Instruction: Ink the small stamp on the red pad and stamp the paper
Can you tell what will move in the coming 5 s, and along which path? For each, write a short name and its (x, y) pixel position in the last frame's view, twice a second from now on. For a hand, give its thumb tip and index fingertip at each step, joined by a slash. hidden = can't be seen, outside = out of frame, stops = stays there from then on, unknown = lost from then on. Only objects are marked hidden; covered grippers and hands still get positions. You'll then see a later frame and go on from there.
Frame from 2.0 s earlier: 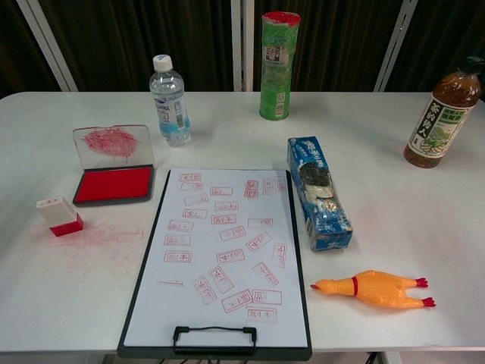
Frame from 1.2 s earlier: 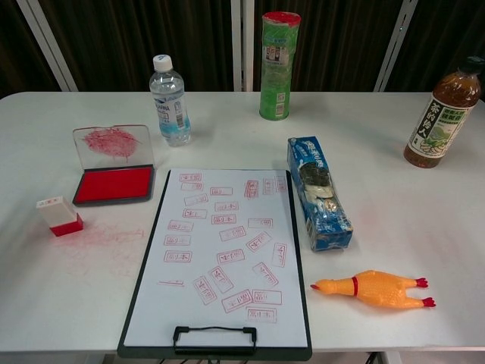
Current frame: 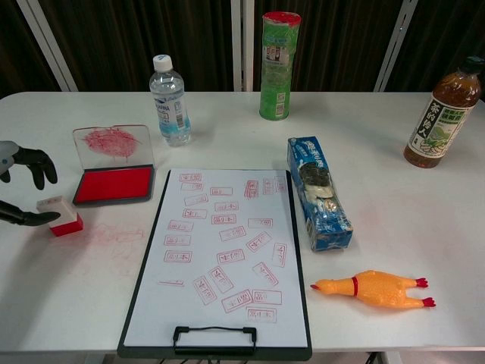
small white and red stamp: (61, 216) (60, 215) (58, 215) (59, 214) (60, 214) (61, 212) (62, 208) (67, 188) (90, 173) (106, 162) (108, 170)
grey and black robot hand: (59, 215)/(40, 188) (54, 218)/(45, 193) (51, 216)/(44, 194) (54, 214)/(48, 194) (56, 213)/(51, 197) (57, 213)/(48, 197) (60, 209)/(46, 196) (64, 187)/(51, 173) (87, 171)/(76, 157) (103, 160)/(94, 146) (106, 168)/(95, 155)

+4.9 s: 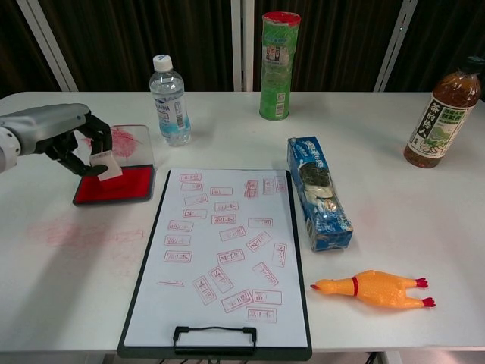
small white and red stamp: (108, 170) (106, 172) (106, 172) (103, 156) (113, 203) (140, 263) (159, 277) (162, 283) (159, 288) (156, 286) (144, 257)
grey and black robot hand: (106, 168)/(96, 155) (105, 173)/(91, 159) (105, 174)/(90, 159) (102, 157)/(88, 141) (110, 203)/(96, 184) (137, 264)/(122, 244) (157, 280)/(143, 259) (160, 287)/(146, 265) (159, 293)/(144, 271) (156, 292)/(141, 270) (144, 262)/(127, 239)

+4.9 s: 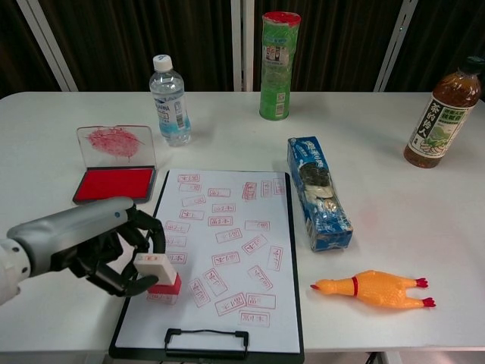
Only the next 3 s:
small white and red stamp: (158, 274) (107, 209) (89, 215) (79, 219) (79, 221) (90, 218) (97, 217)
grey and black robot hand: (157, 279)/(141, 256) (107, 213)/(90, 192) (89, 219)/(73, 199) (78, 223)/(64, 205) (77, 224)/(66, 206) (72, 224)/(73, 212) outside

